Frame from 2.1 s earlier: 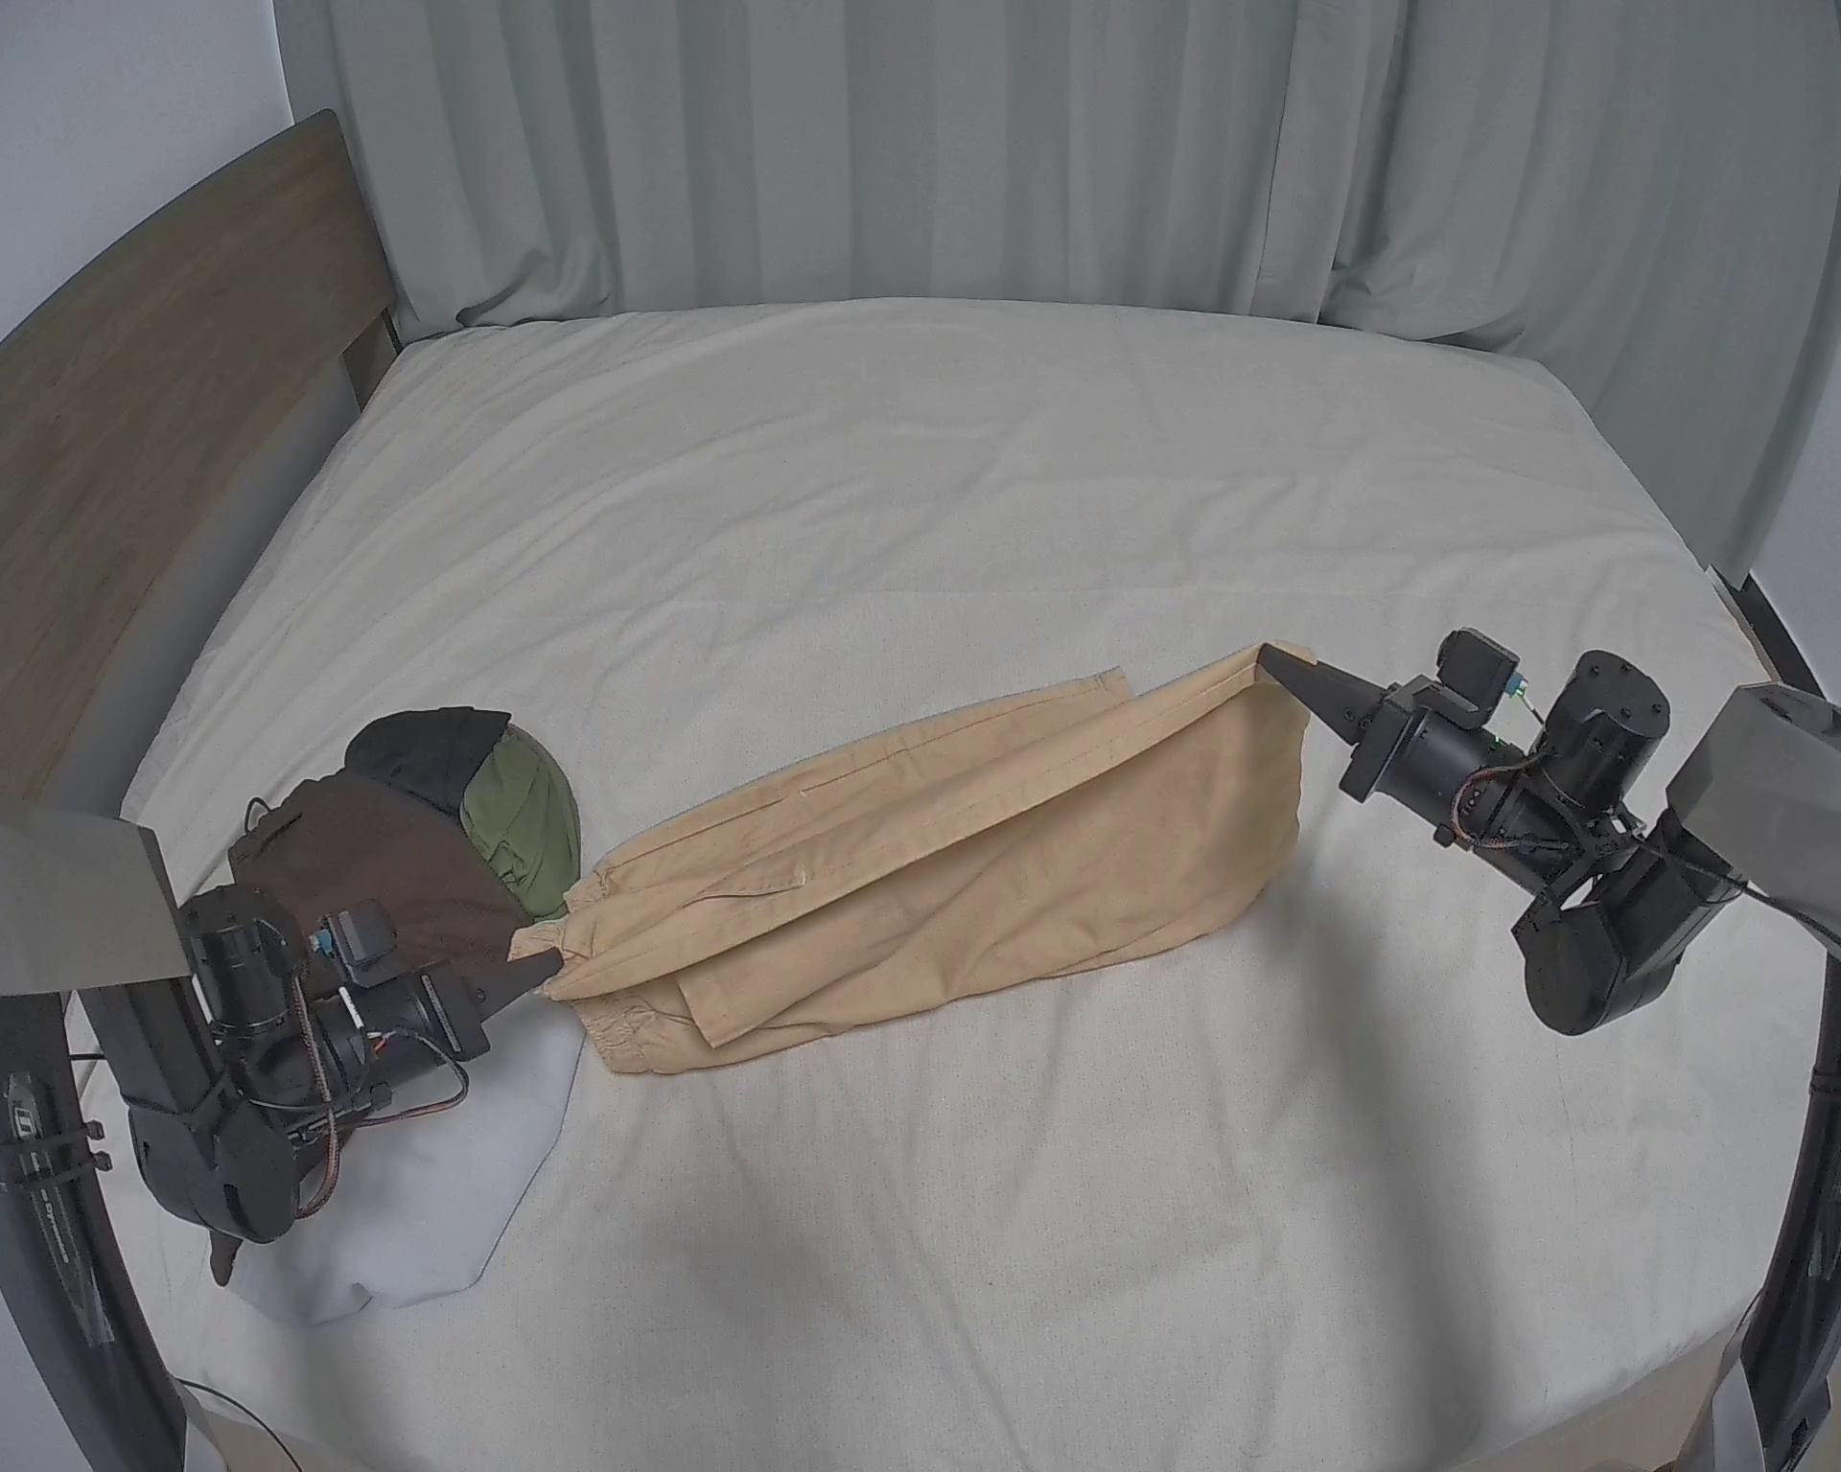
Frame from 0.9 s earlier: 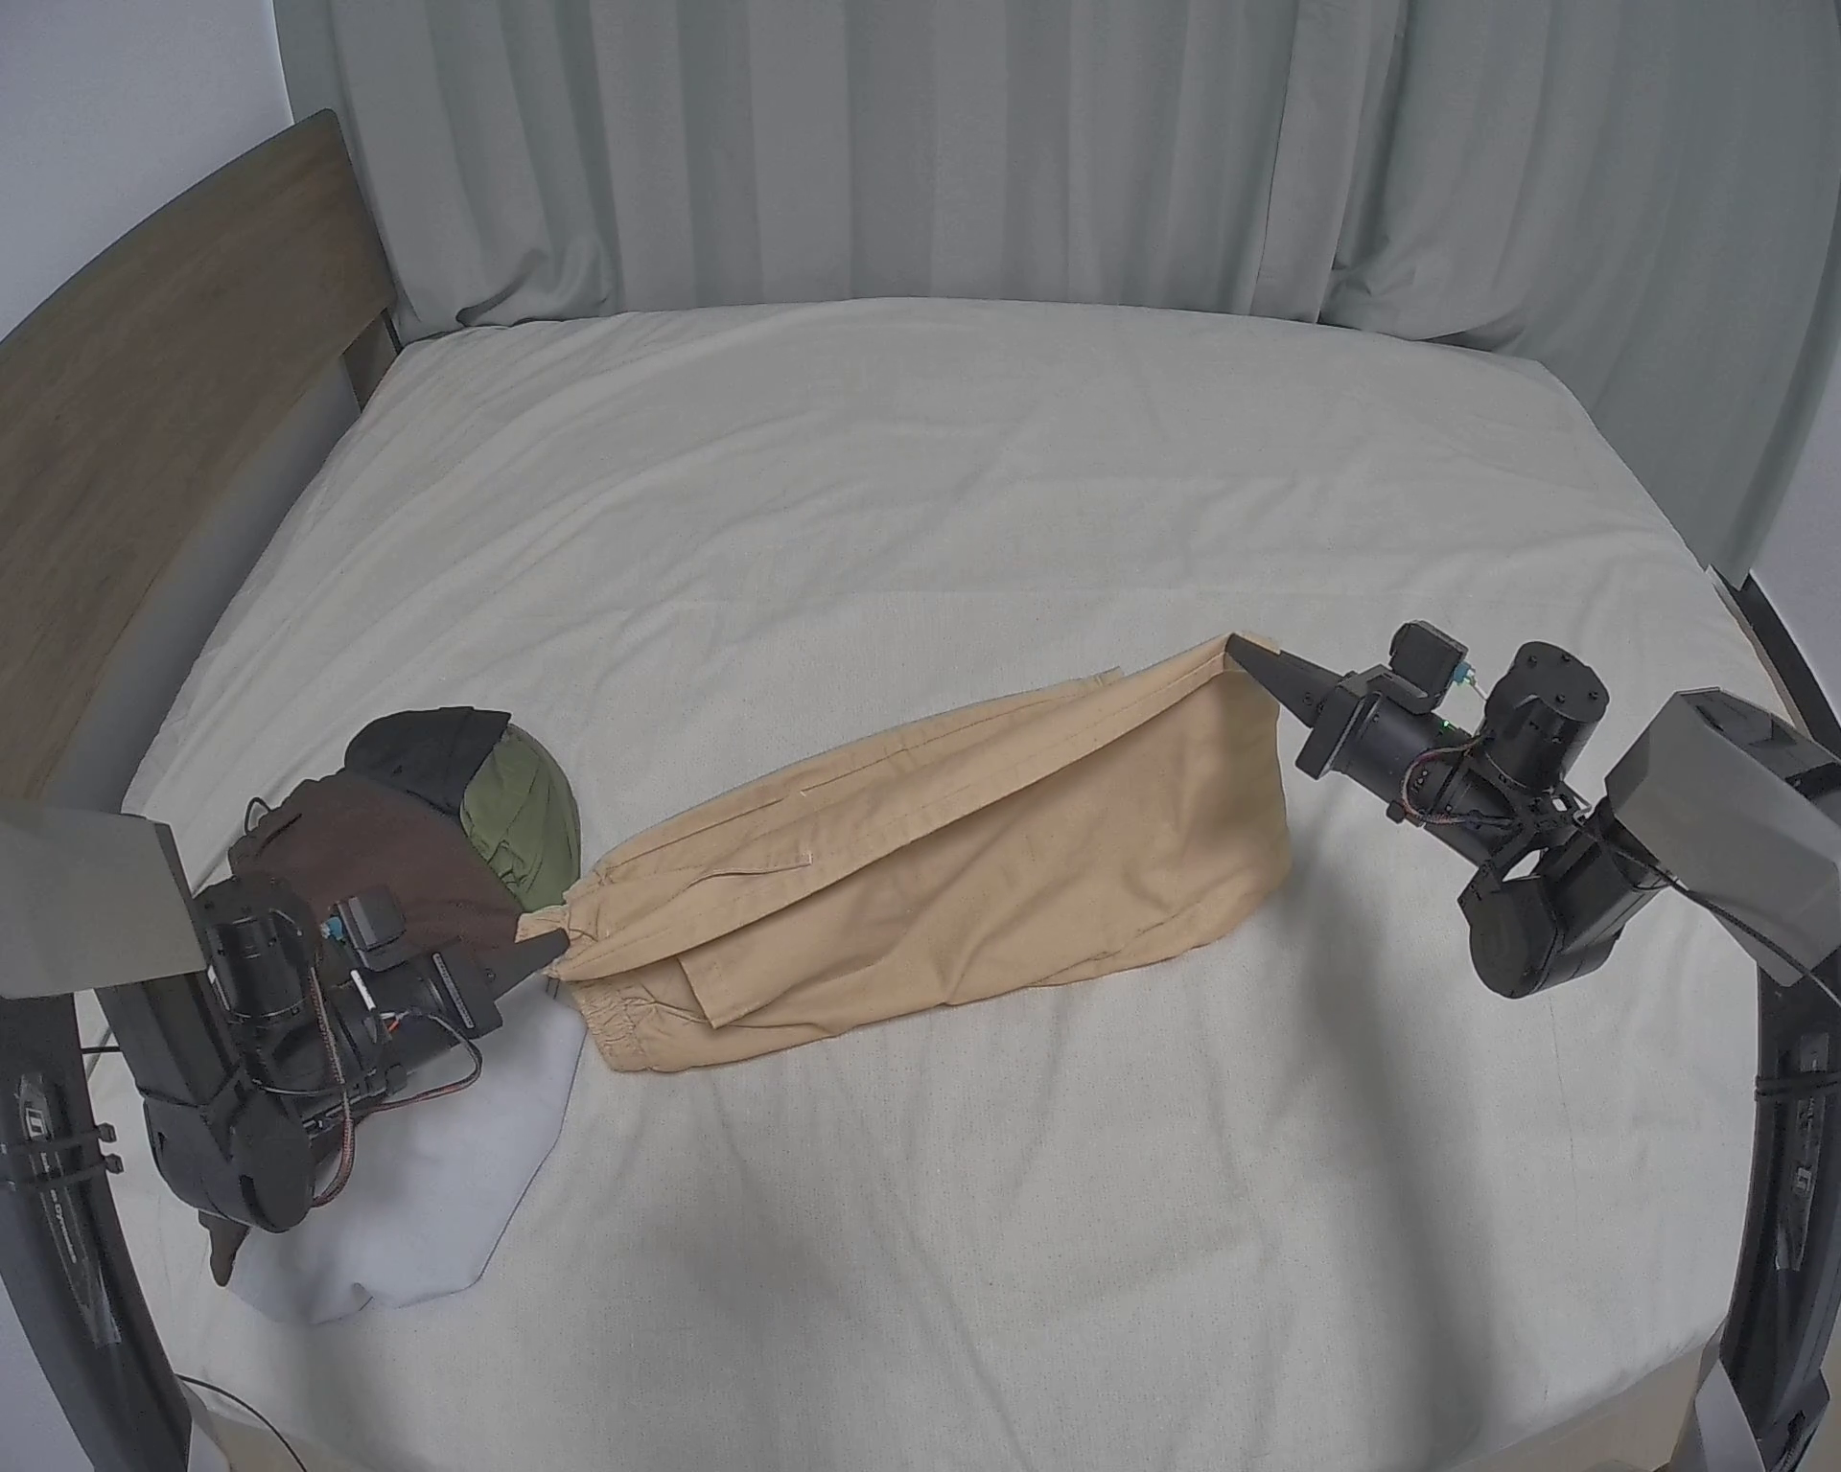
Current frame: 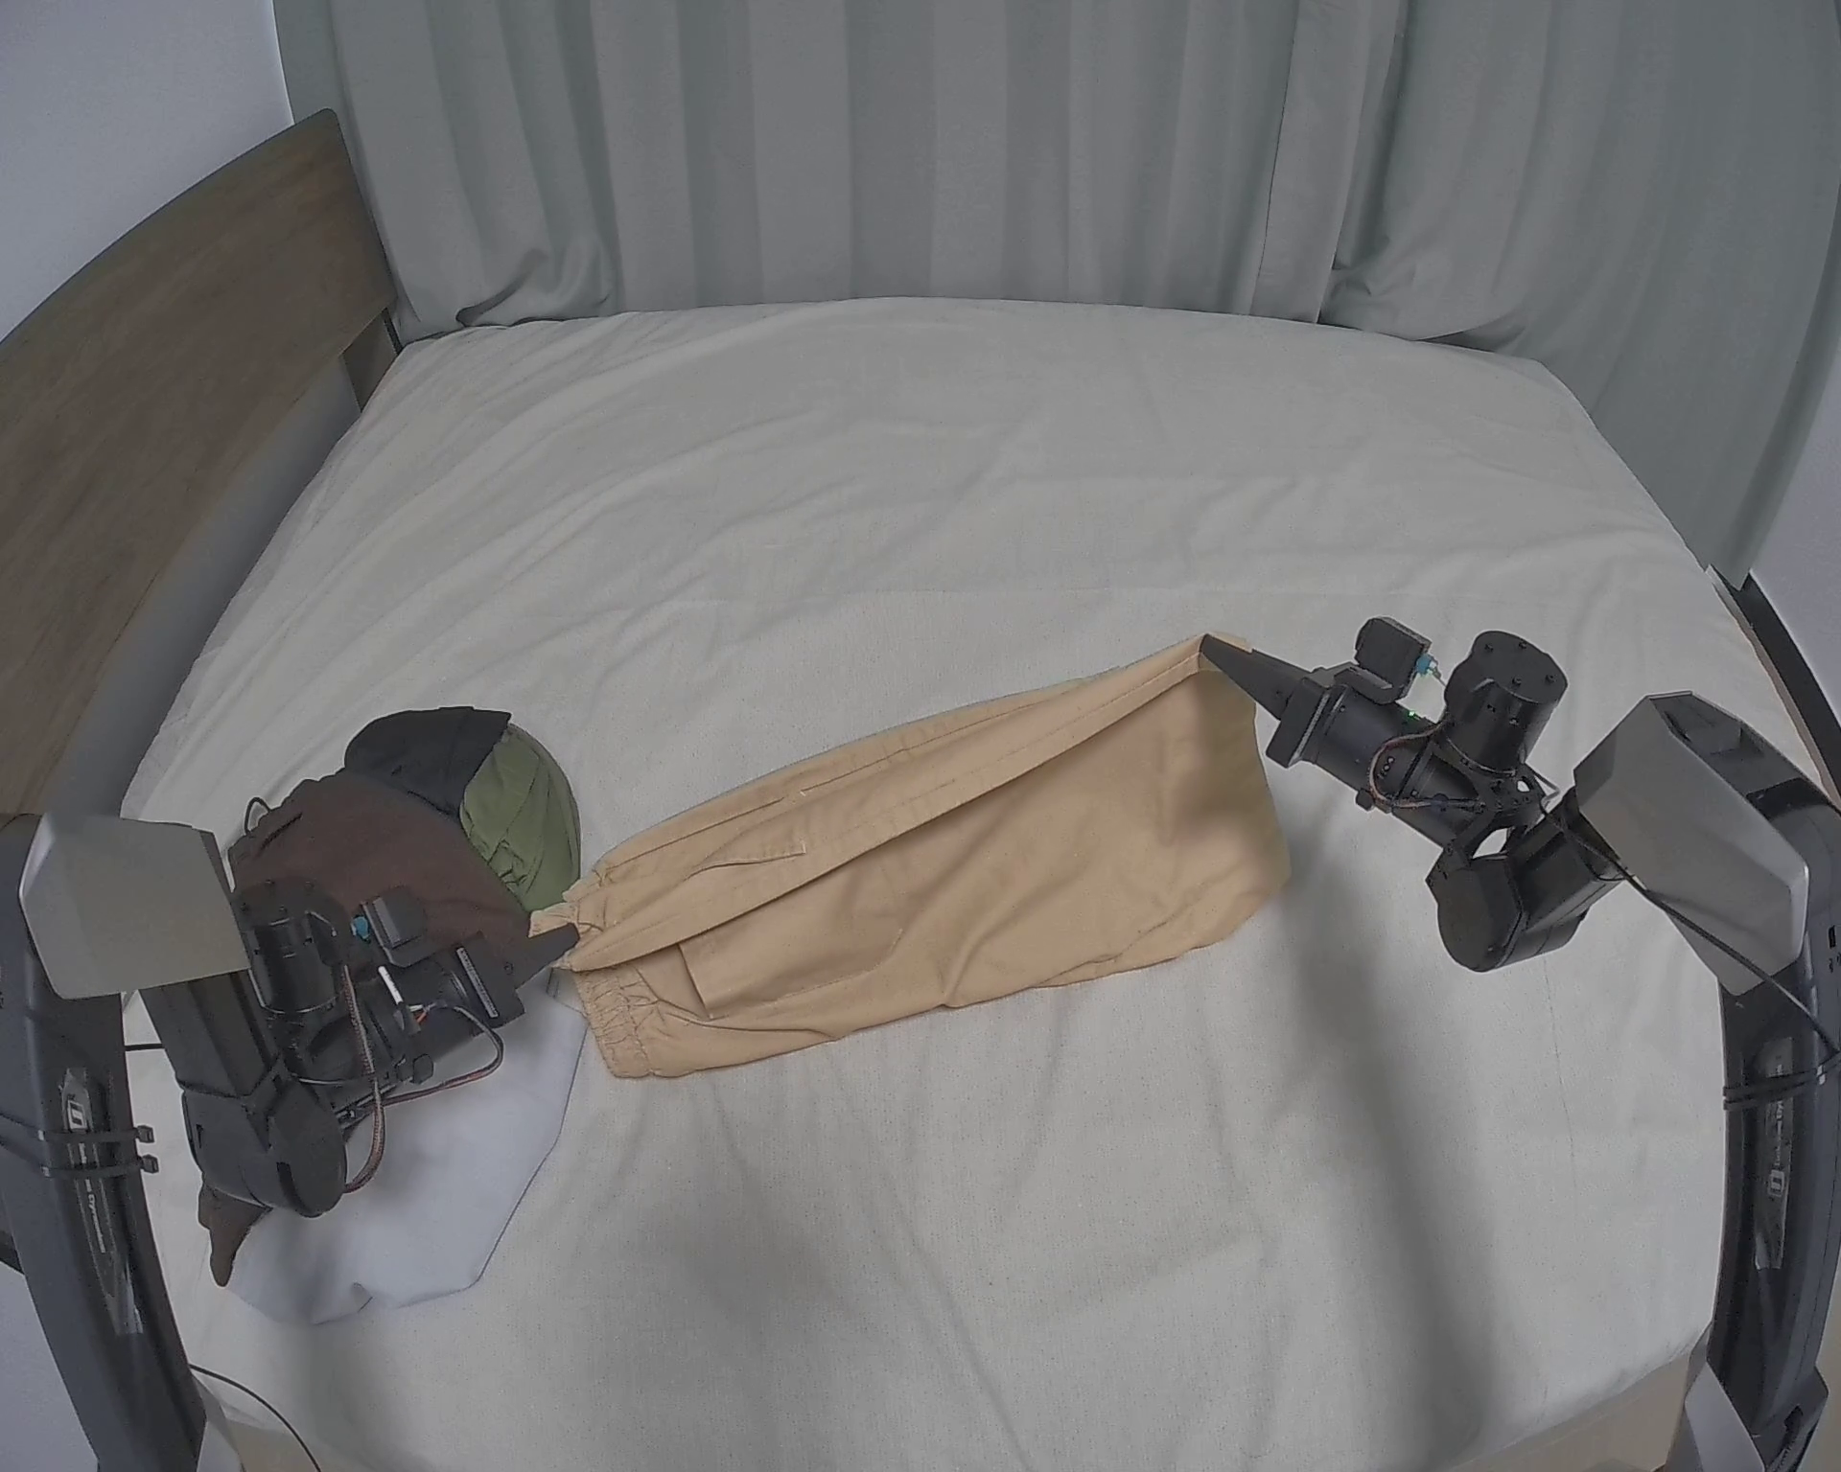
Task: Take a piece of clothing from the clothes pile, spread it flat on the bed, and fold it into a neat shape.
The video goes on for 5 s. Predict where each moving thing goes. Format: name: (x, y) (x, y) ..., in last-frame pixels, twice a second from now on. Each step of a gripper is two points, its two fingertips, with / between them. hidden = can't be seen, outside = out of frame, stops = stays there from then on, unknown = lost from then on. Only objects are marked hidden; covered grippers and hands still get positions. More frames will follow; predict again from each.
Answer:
robot's left gripper: (566, 938)/(572, 936) (571, 940)/(576, 938) (525, 919)/(582, 880) (496, 849)/(548, 805) (497, 762)/(541, 709) (482, 645)/(513, 595) (445, 532)/(445, 483) (458, 581)/(472, 553) (497, 673)/(557, 697) (516, 709)/(588, 744) (522, 720)/(594, 755)
robot's right gripper: (1214, 639)/(1218, 638) (1207, 653)/(1210, 652) (1166, 653)/(1229, 645) (1147, 685)/(1210, 675) (1126, 794)/(1193, 780) (1122, 946)/(1192, 921) (1117, 998)/(1188, 971) (1104, 973)/(1175, 960) (1094, 963)/(1162, 958) (1072, 926)/(1136, 944) (1041, 911)/(1106, 938)

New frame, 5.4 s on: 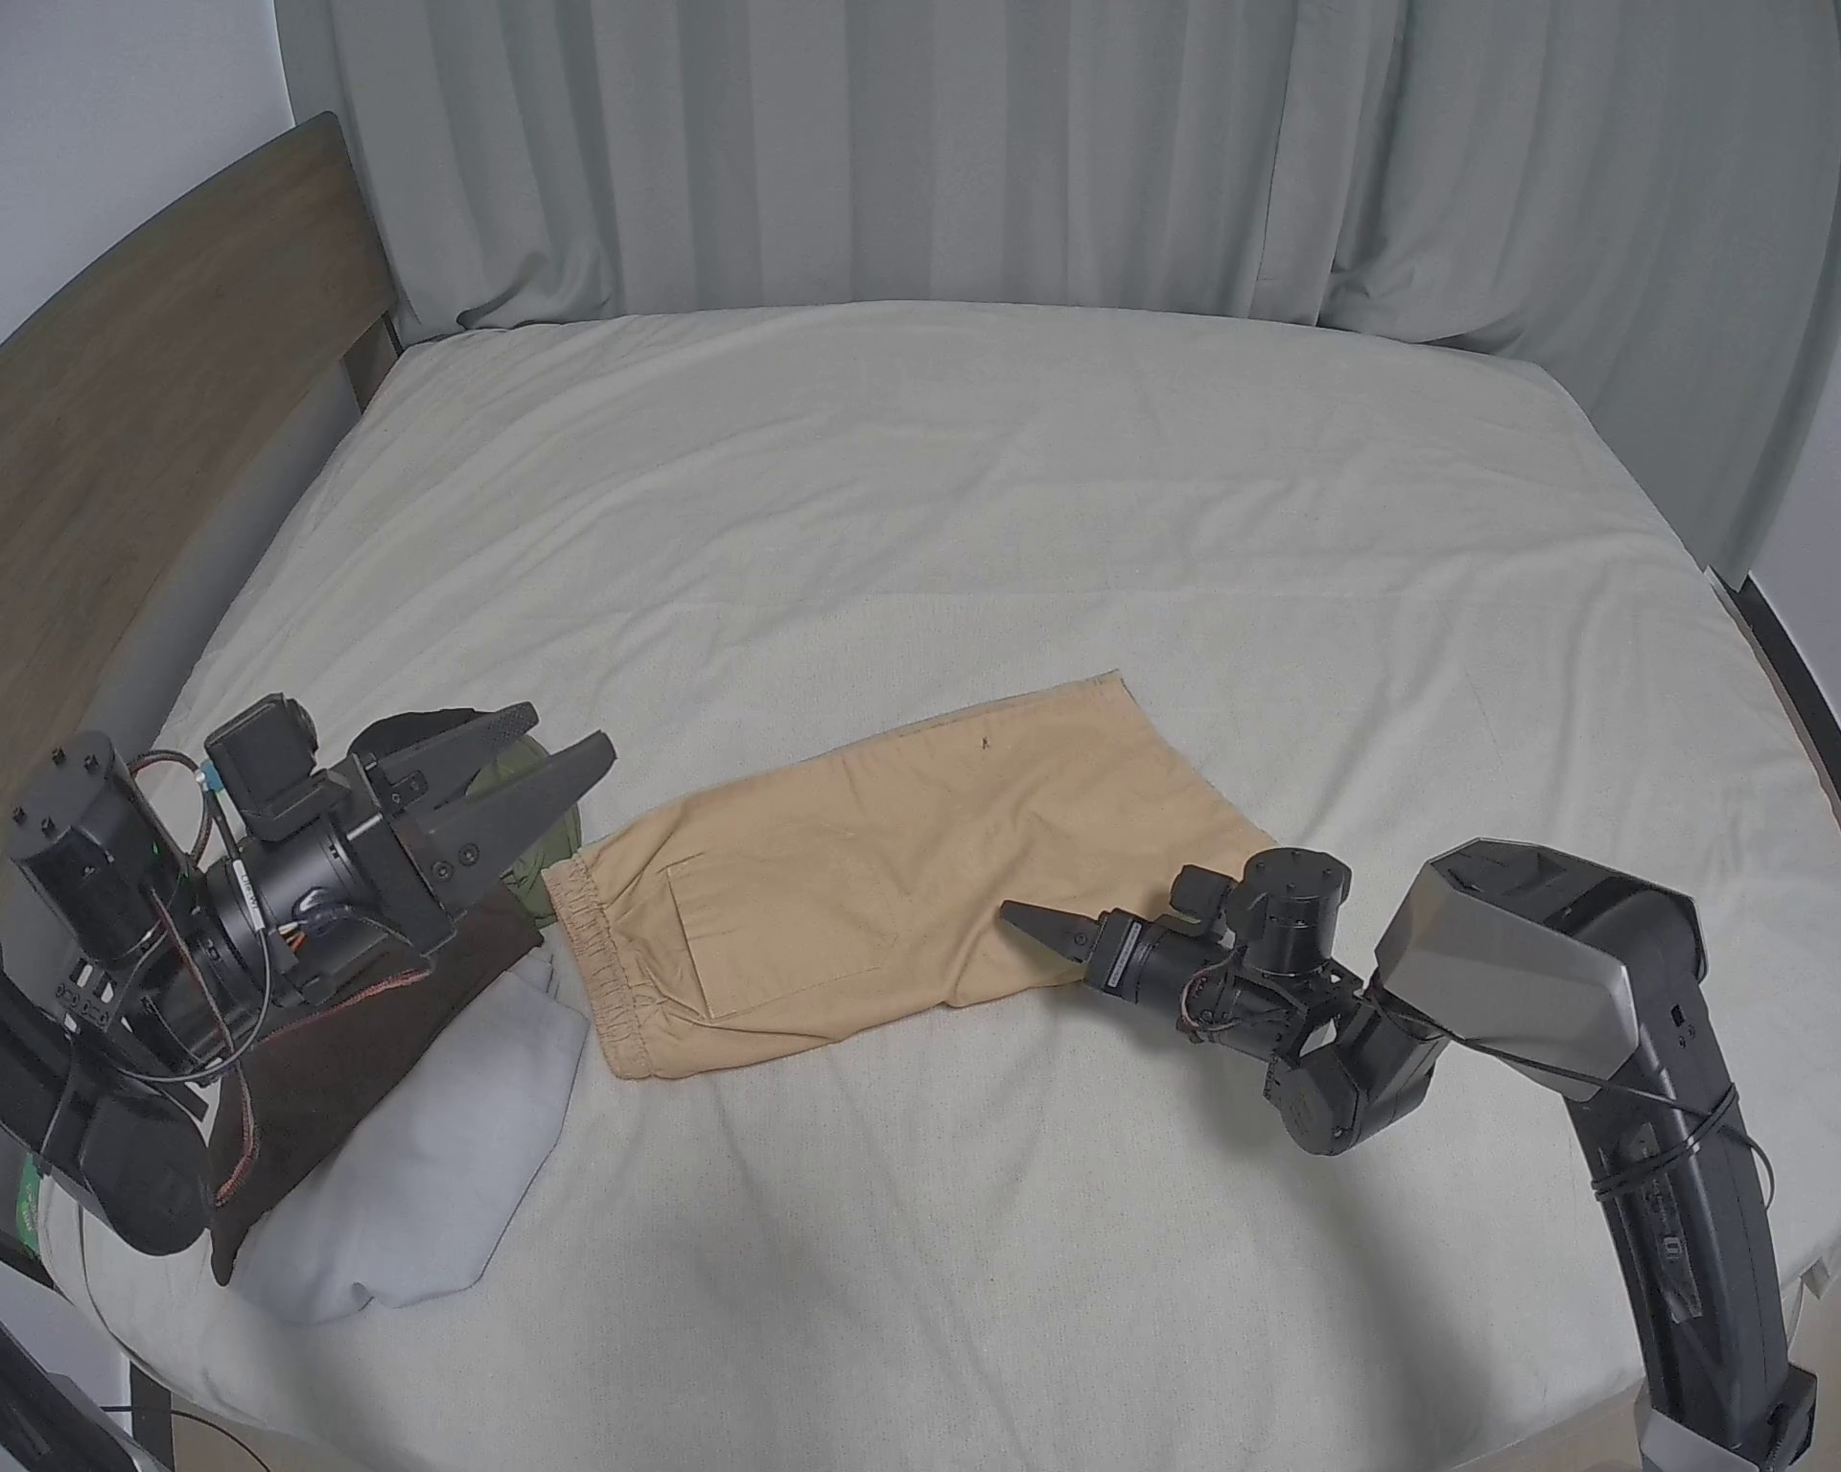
khaki shorts: (903, 874) (903, 874) (905, 875) (910, 880) (928, 898) (949, 917) (988, 969) (1029, 1027) (1051, 1060) stops
robot's left gripper: (529, 718)/(601, 752) (526, 718)/(599, 753) (528, 724)/(604, 765) (530, 734)/(607, 775) (531, 737)/(608, 778) (532, 735)/(608, 777) (533, 736)/(610, 778) stops
robot's right gripper: (1006, 913)/(1075, 939) (1004, 915)/(1072, 941) (1037, 939)/(1042, 941) (1043, 947)/(1048, 949) (1076, 975)/(1081, 977) (1089, 988)/(1095, 990) (1129, 1042)/(1134, 1044) (1180, 1140)/(1186, 1141) (1188, 1180)/(1194, 1181) (1149, 1211)/(1239, 1218) (1144, 1251)/(1229, 1234)

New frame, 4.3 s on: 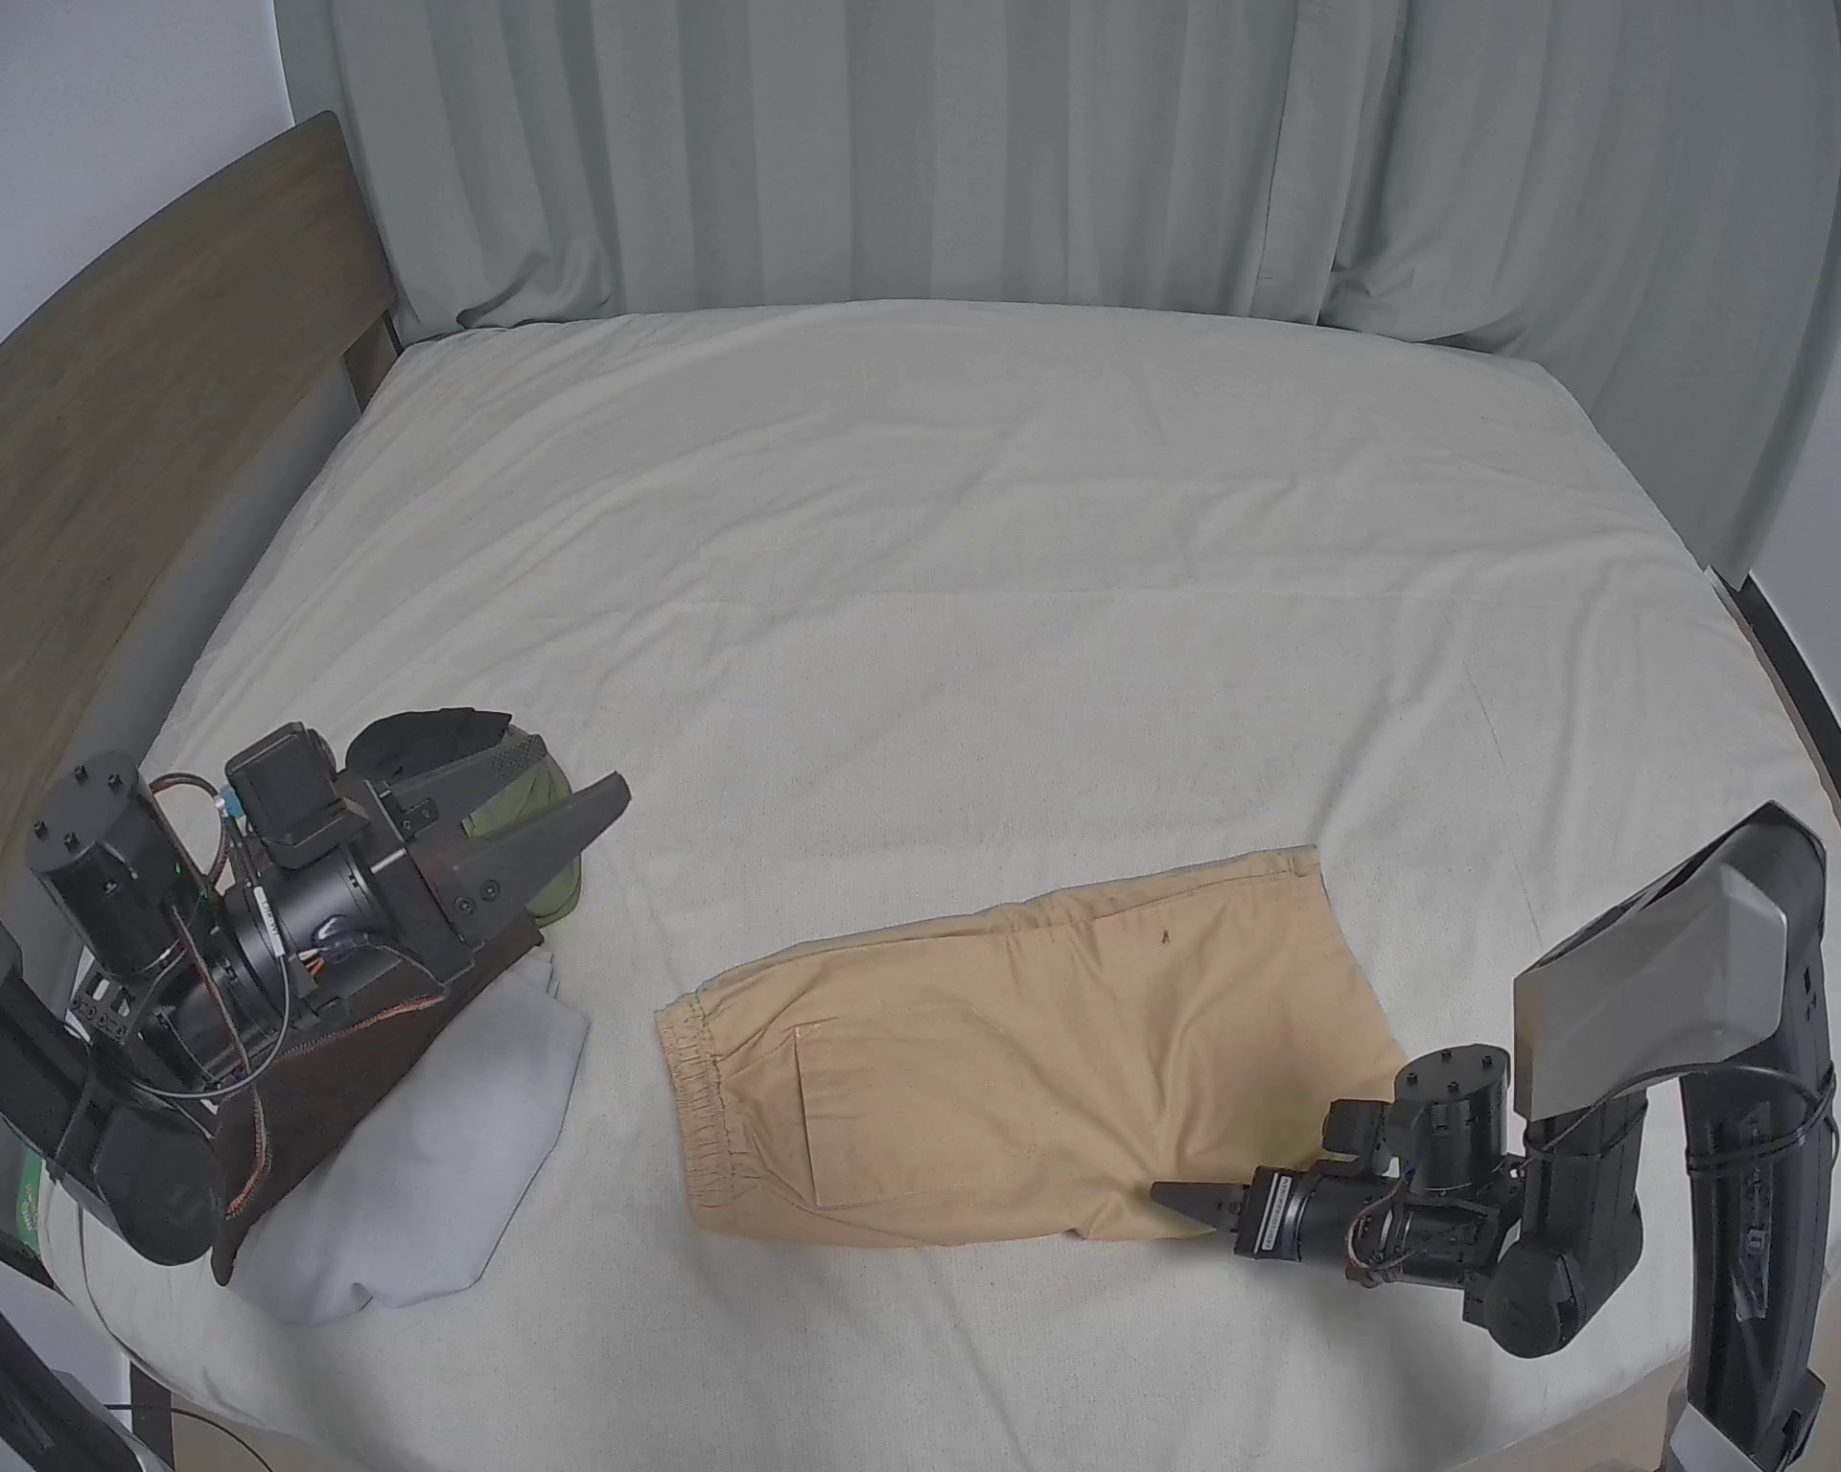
robot's left gripper: (539, 751)/(617, 793) (541, 745)/(620, 788) (545, 735)/(622, 780) (555, 738)/(634, 797) (572, 786)/(653, 852) (603, 872)/(685, 926) (650, 982)/(733, 1016) (681, 1041)/(765, 1063) (690, 1052)/(774, 1070) (616, 1022)/(700, 1039) (625, 1079)/(710, 1107)
robot's right gripper: (1158, 1185)/(1224, 1194) (1140, 1266)/(1230, 1257) (1157, 1130)/(1229, 1111) (1186, 913)/(1250, 890) (1282, 797)/(1336, 794) (1279, 804)/(1333, 801) (1265, 828)/(1322, 825) (1257, 842)/(1317, 840) (1255, 843)/(1315, 841) (1256, 847)/(1317, 845) (1247, 867)/(1308, 864)

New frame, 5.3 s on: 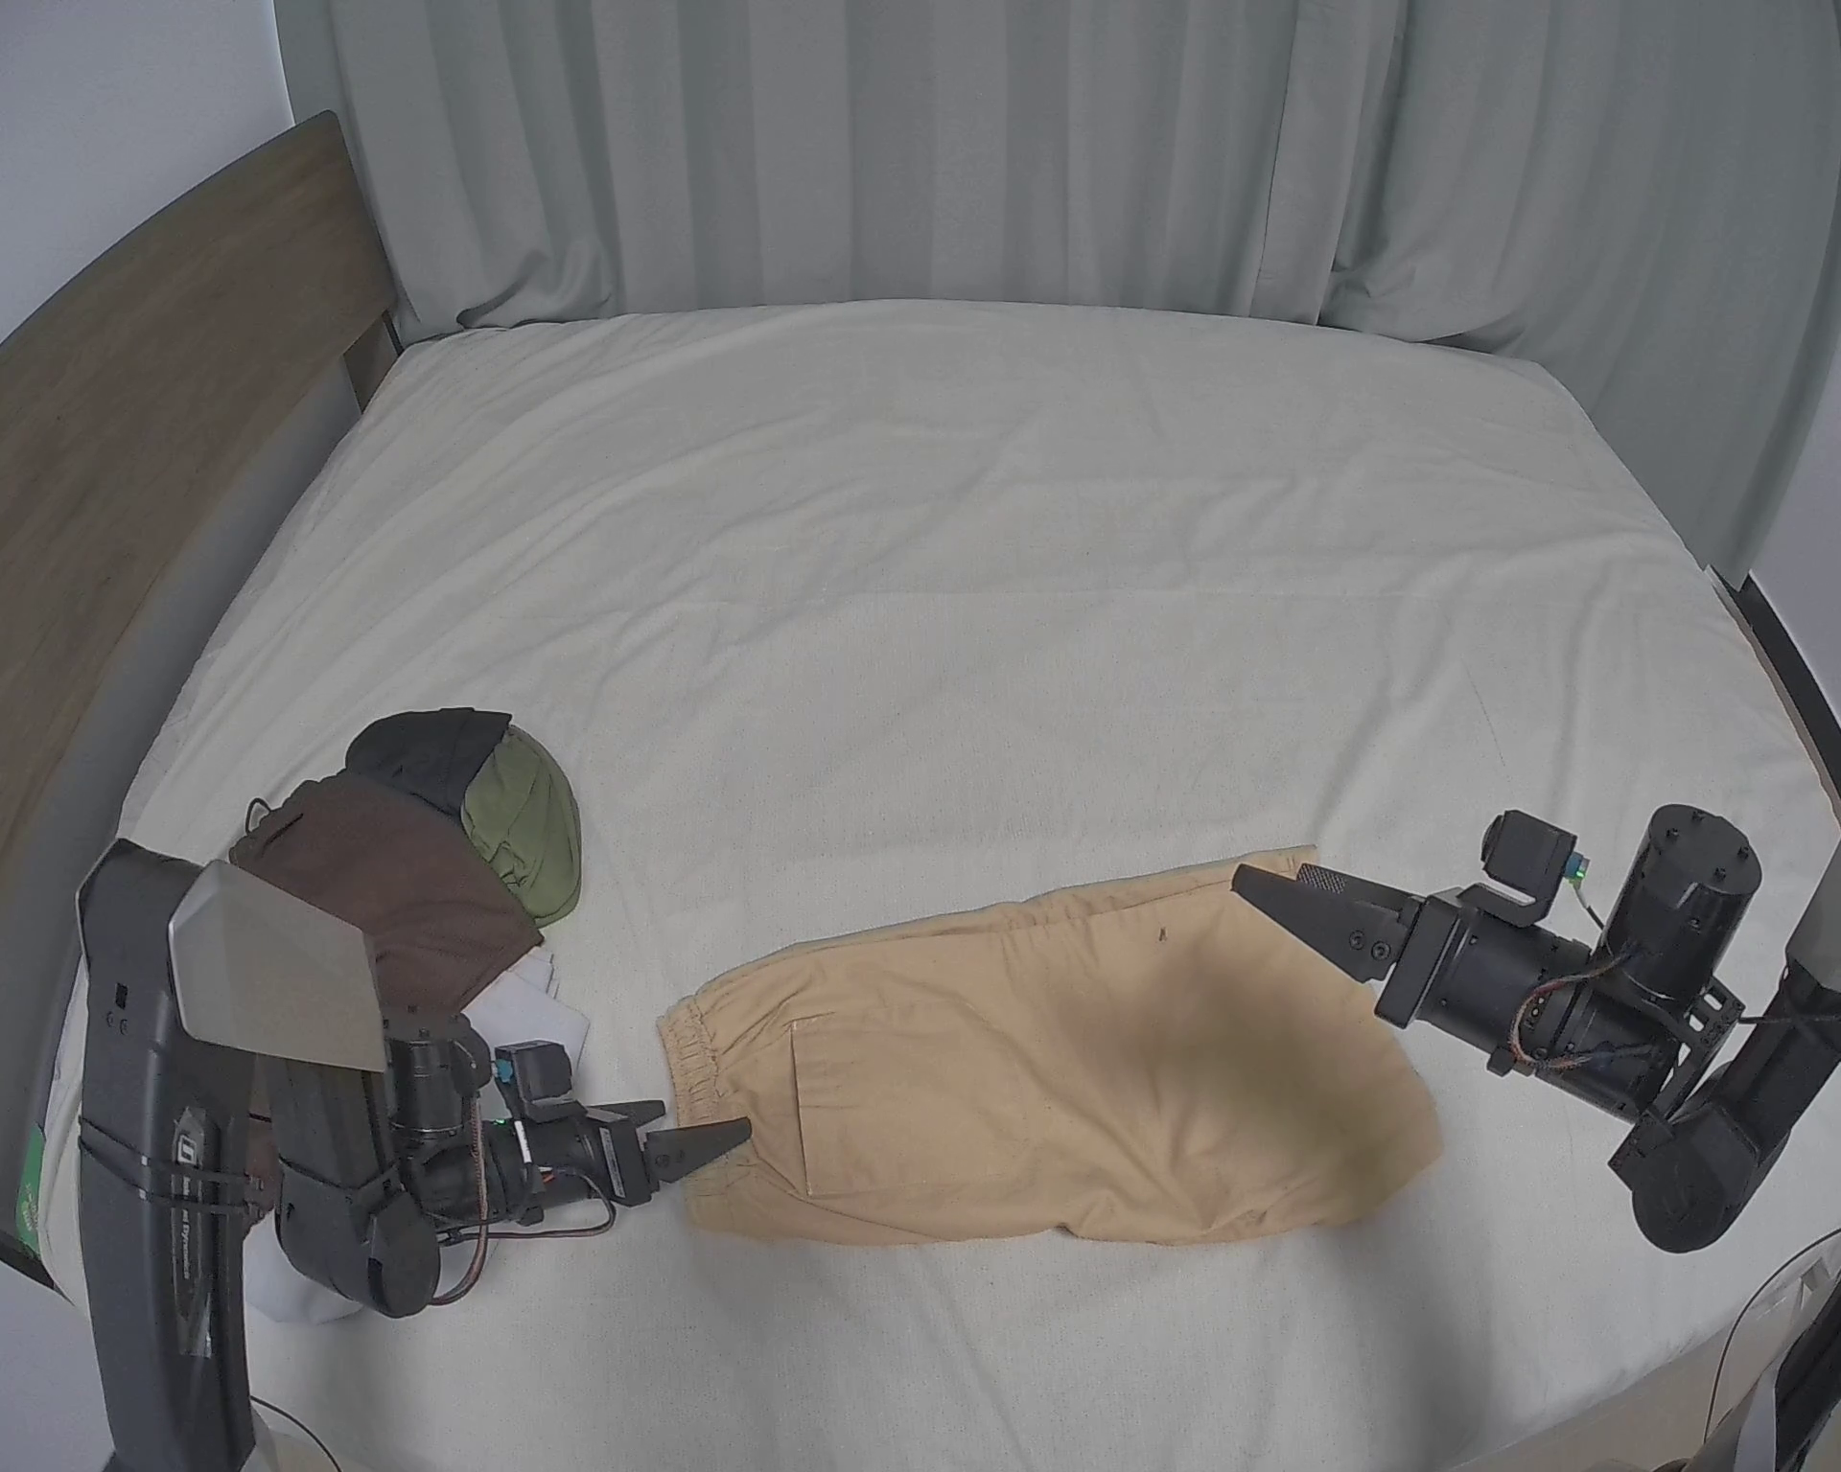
khaki shorts: (1053, 1064) (1053, 1064) (1053, 1064) (1053, 1064) (1053, 1064) (1048, 1064) (1038, 1061) (1021, 1067) (978, 1078) (945, 1086) (913, 1094)
robot's left gripper: (666, 1114)/(748, 1131) (723, 1135)/(808, 1130) (736, 1128)/(823, 1124) (769, 1132)/(778, 1131) (767, 1131)/(777, 1131) (763, 1123)/(773, 1123) (743, 1101)/(753, 1101) (726, 1110)/(735, 1110) (676, 1106)/(684, 1107) (619, 1098)/(625, 1098) (593, 1107)/(599, 1107)

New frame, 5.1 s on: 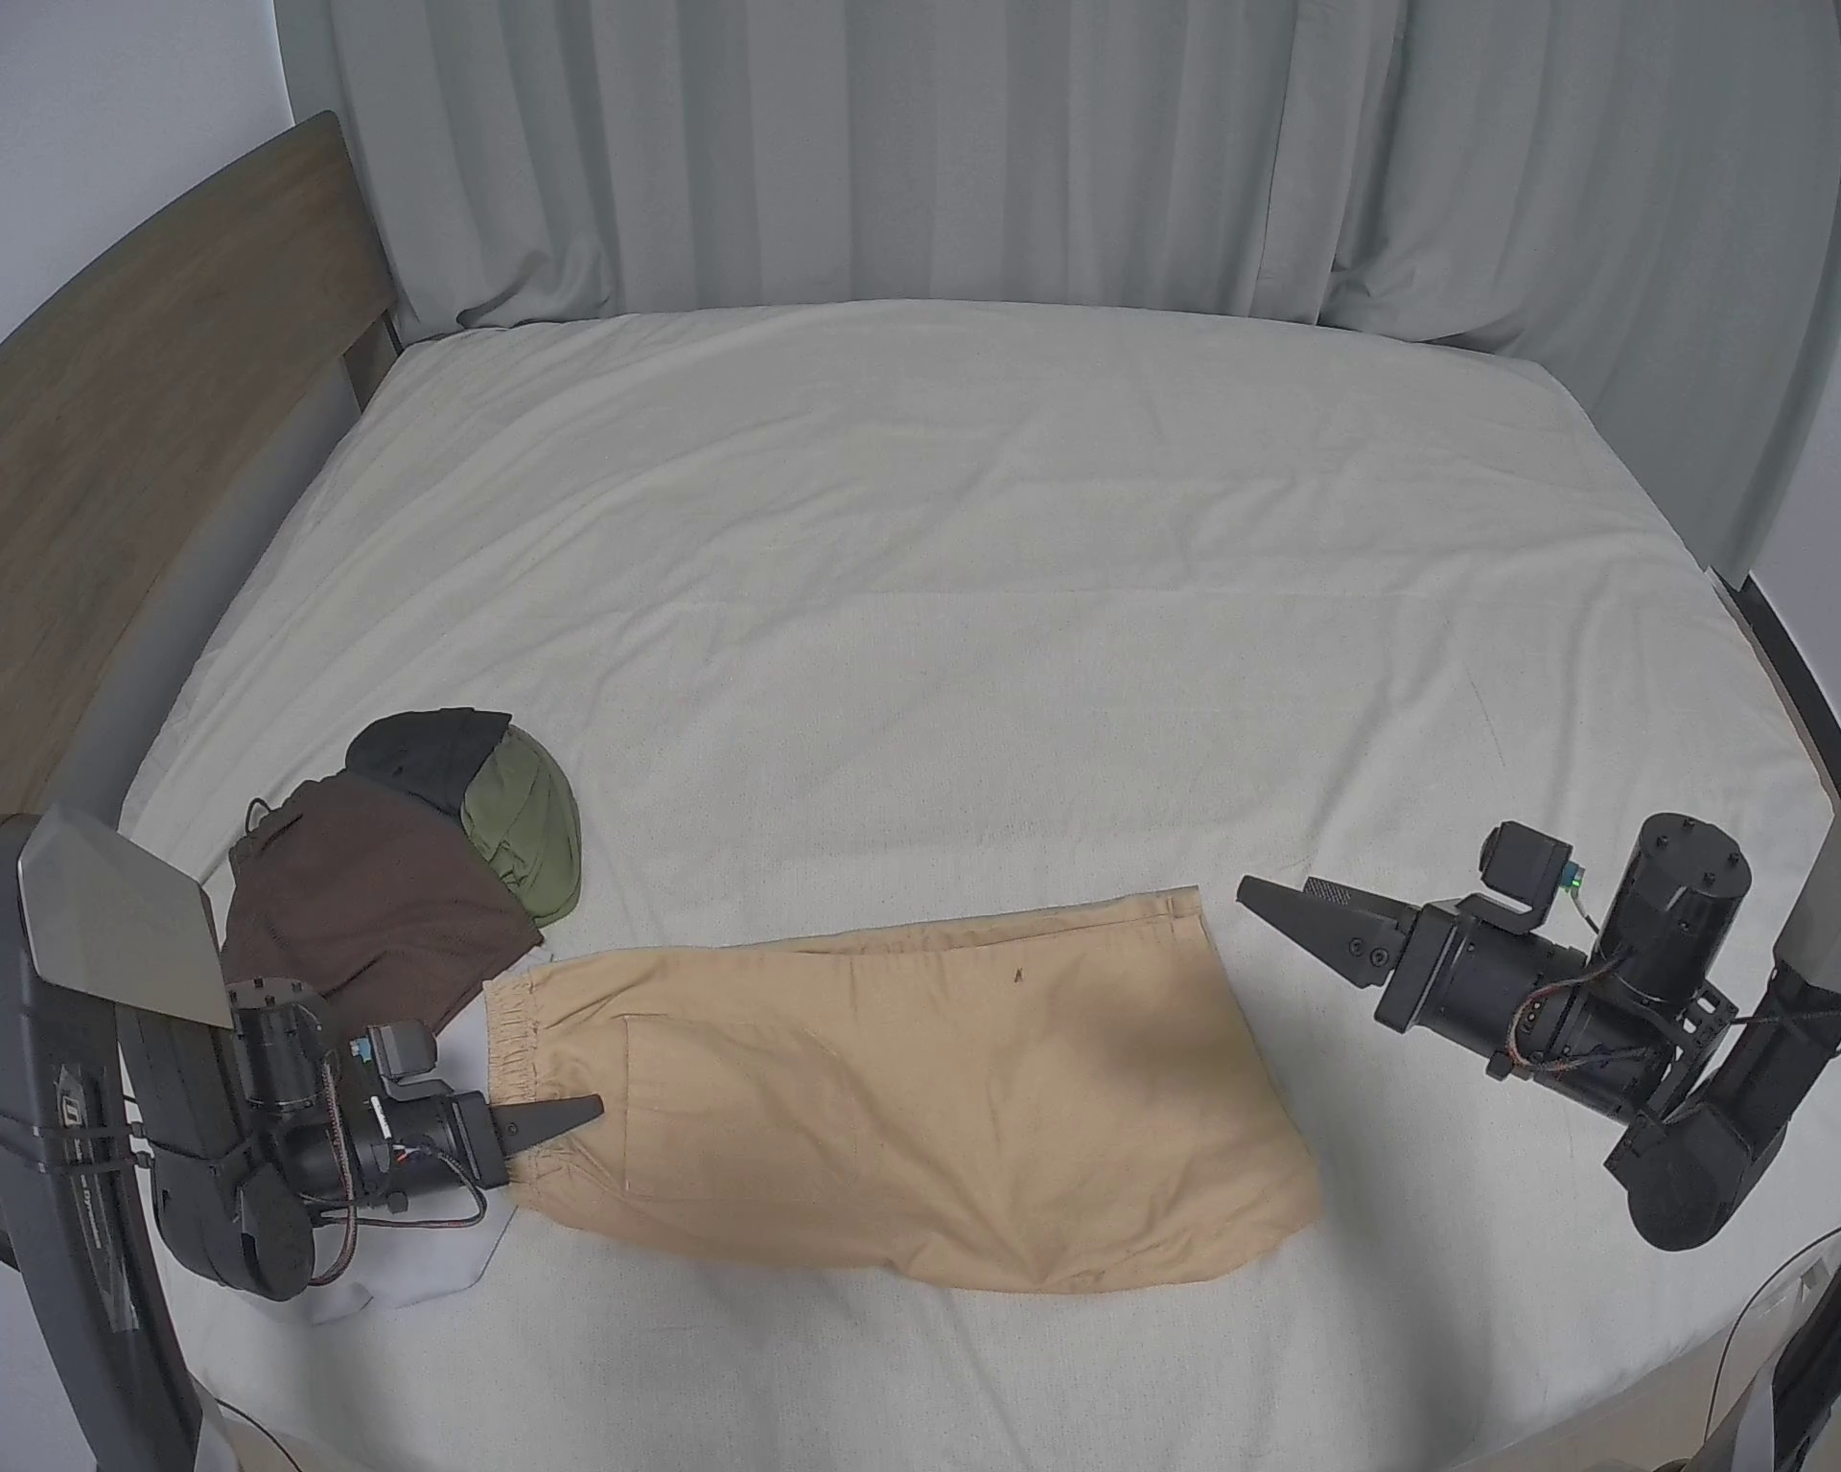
khaki shorts: (906, 1095) (897, 1093) (877, 1095) (900, 1098) (923, 1095) (944, 1087) (979, 1079) (1011, 1086) (1041, 1095) (1061, 1102) (1067, 1103)
robot's left gripper: (592, 1106)/(598, 1107) (583, 1088)/(589, 1088) (567, 1081)/(573, 1082) (627, 1074)/(634, 1077) (696, 1063)/(704, 1066) (748, 1026)/(757, 1029) (843, 1012)/(852, 1014) (923, 1049)/(932, 1049) (980, 1084)/(989, 1084) (1039, 1093)/(1048, 1092) (1067, 1098)/(1077, 1097)
robot's right gripper: (1247, 882)/(1311, 881) (1247, 882)/(1311, 881) (1246, 885)/(1310, 884) (1247, 886)/(1310, 885) (1246, 888)/(1309, 886) (1256, 870)/(1318, 869) (1279, 838)/(1339, 840) stops

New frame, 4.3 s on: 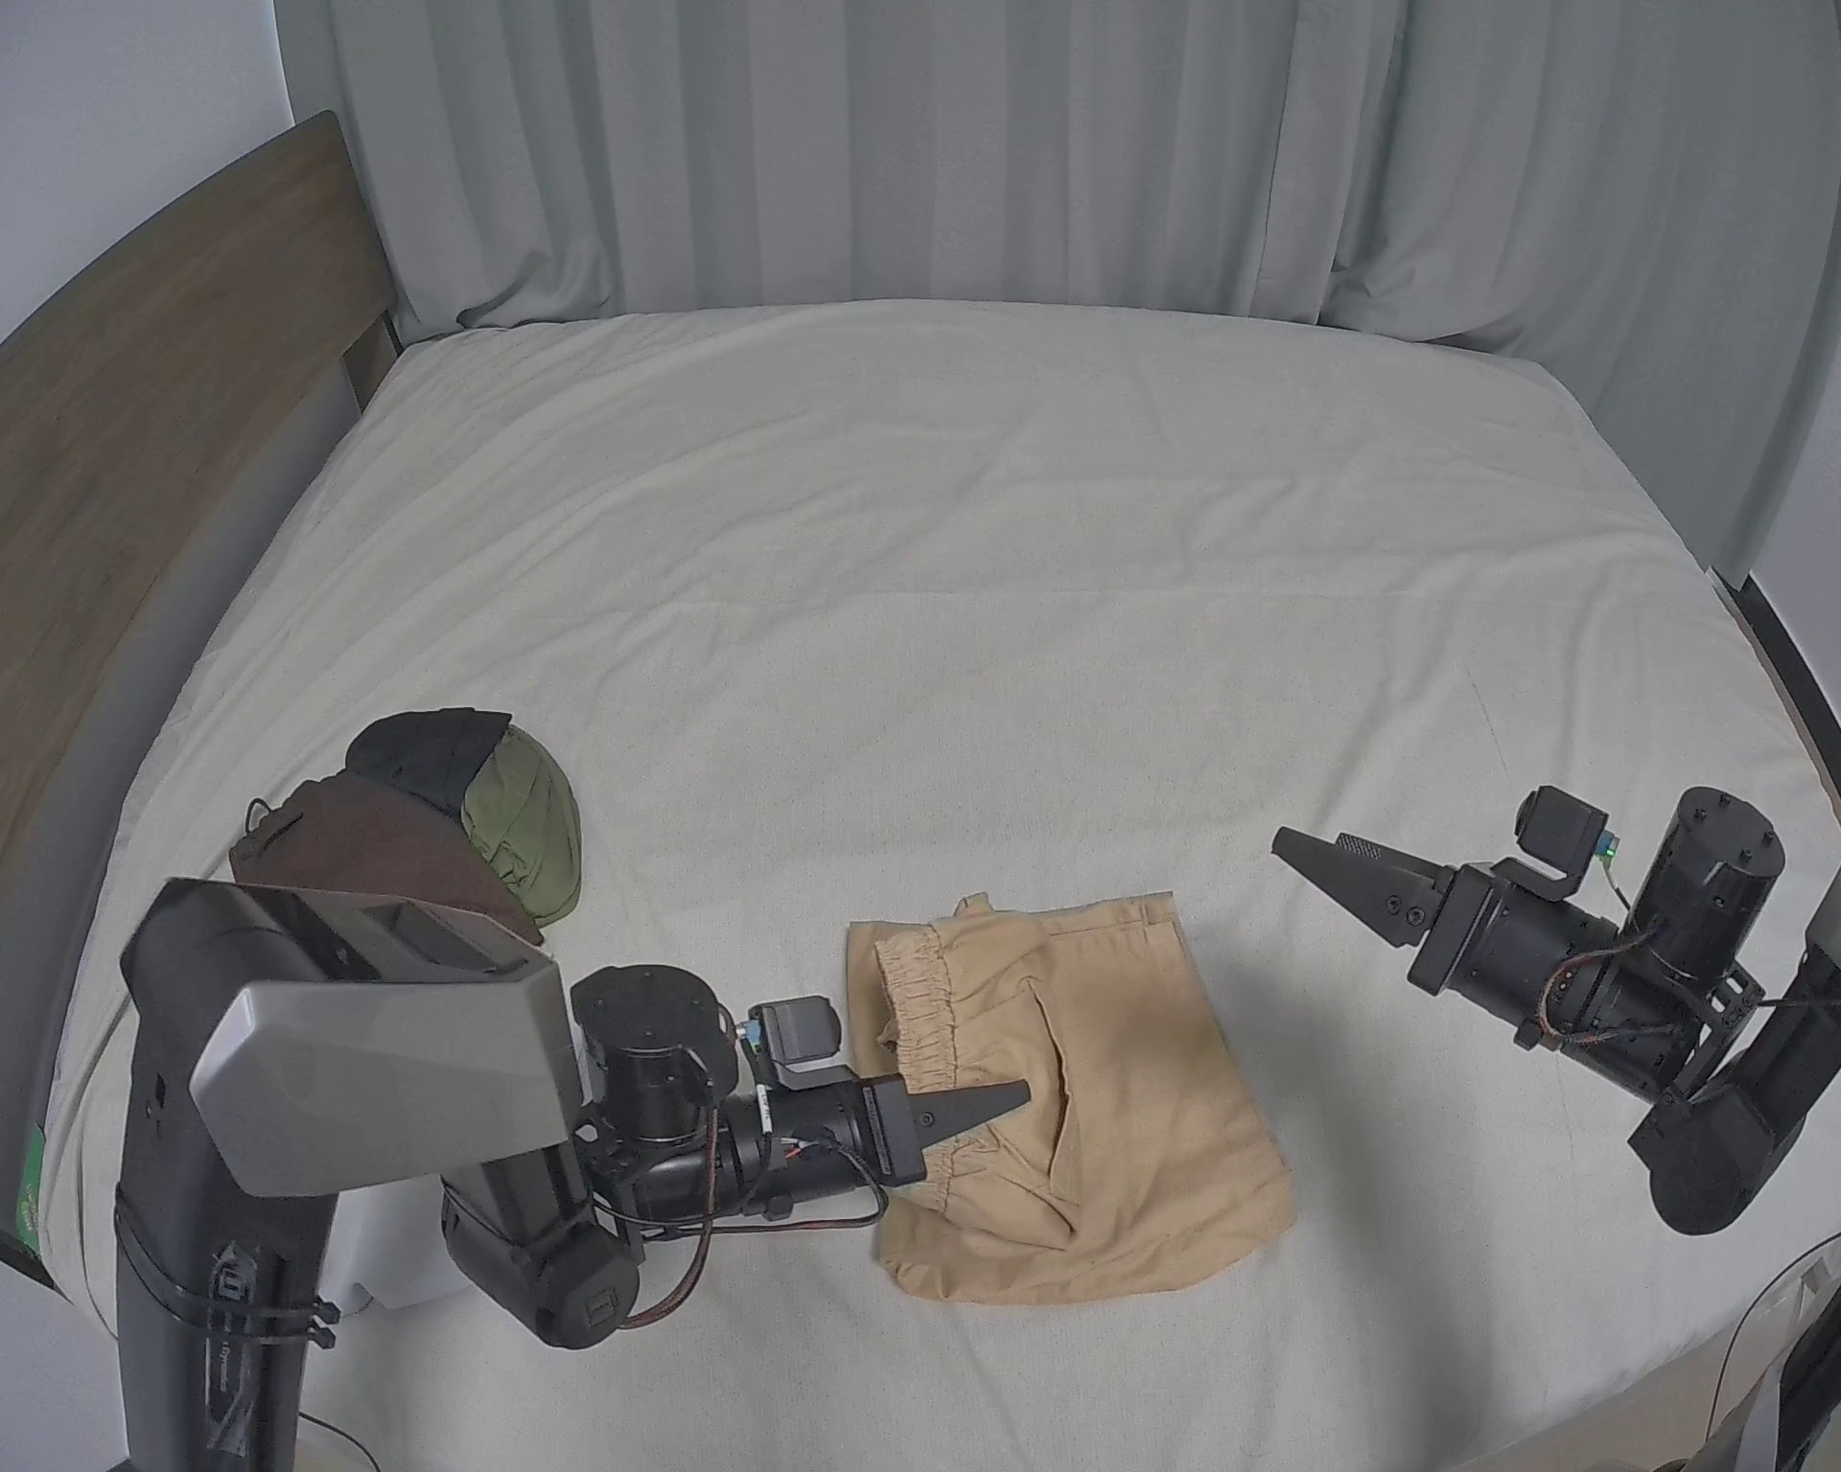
khaki shorts: (1059, 1101) (1064, 1103) (1070, 1104) (1070, 1104) (1076, 1107) (1085, 1107) stops
robot's left gripper: (1014, 1095)/(1024, 1094) (1062, 1097)/(1072, 1096) (1070, 1100)/(1079, 1099) (1065, 1106)/(1098, 1105) (1037, 1075)/(1124, 1069) (1039, 1053)/(1129, 1046) (867, 951)/(966, 992) (735, 926)/(830, 984) stops
robot's right gripper: (1284, 834)/(1343, 837) (1285, 833)/(1343, 837) (1285, 829)/(1343, 832) (1286, 827)/(1344, 831) (1289, 827)/(1347, 832) (1282, 842)/(1342, 845) (1206, 979)/(1276, 979) (1167, 1158)/(1247, 1149) (1161, 1227)/(1245, 1207) (1190, 1017)/(1267, 1017) (1188, 1041)/(1267, 1048)

